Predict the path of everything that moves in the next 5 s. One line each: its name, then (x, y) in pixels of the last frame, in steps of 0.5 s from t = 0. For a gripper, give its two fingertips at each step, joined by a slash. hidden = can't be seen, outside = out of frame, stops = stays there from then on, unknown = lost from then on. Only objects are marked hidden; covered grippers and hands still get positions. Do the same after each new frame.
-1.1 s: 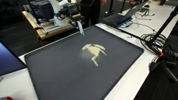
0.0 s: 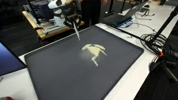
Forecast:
white plastic scraper: (77, 31) (79, 37) (82, 42) (88, 44) (95, 40) (102, 36) (107, 31) (104, 26) (101, 22) (98, 18) (95, 13)
gripper: (77, 32)/(78, 32) (80, 36)/(81, 36) (82, 42)/(83, 41) (86, 44)/(87, 44) (90, 42)/(91, 42) (97, 39)/(97, 38) (100, 34)/(100, 34) (98, 29)/(98, 28) (97, 24)/(97, 24) (94, 21)/(94, 21) (90, 18)/(90, 18)

